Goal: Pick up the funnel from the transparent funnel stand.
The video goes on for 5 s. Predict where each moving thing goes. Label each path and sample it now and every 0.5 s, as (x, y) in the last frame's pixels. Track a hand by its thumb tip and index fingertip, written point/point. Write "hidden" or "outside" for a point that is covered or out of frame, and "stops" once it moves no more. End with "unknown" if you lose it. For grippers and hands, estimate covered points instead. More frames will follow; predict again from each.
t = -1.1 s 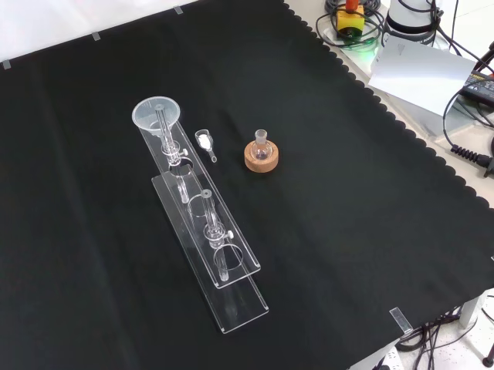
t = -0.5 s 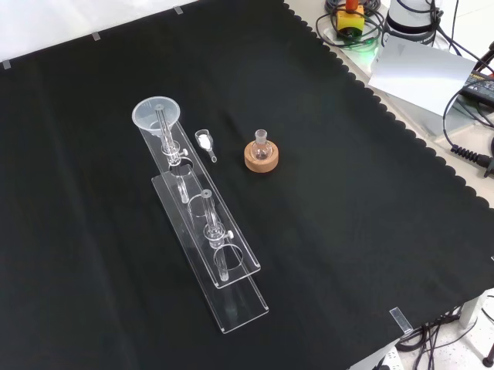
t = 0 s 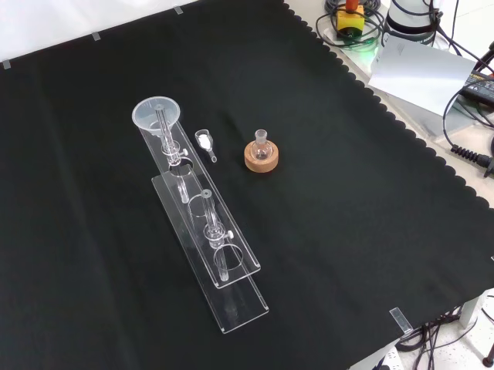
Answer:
white robot hand: outside outside (178, 12)/(120, 2) (167, 39)/(111, 31) (166, 63)/(107, 58) (179, 82)/(110, 83) (189, 100)/(114, 106) (195, 110)/(117, 123) (201, 112)/(123, 126) (201, 113)/(123, 129) (201, 114)/(123, 131)

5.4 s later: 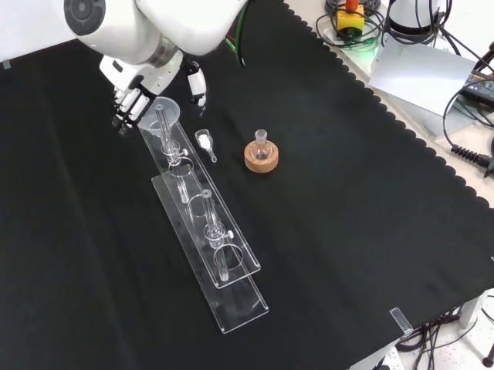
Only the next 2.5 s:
translucent plastic funnel: (157, 119) (157, 119) (158, 118) (159, 110) (160, 90) (161, 75)
white robot hand: (201, 115)/(123, 133) (198, 117)/(121, 135) (195, 118)/(123, 136) (195, 110)/(127, 127) (195, 93)/(127, 105) (195, 79)/(127, 86)

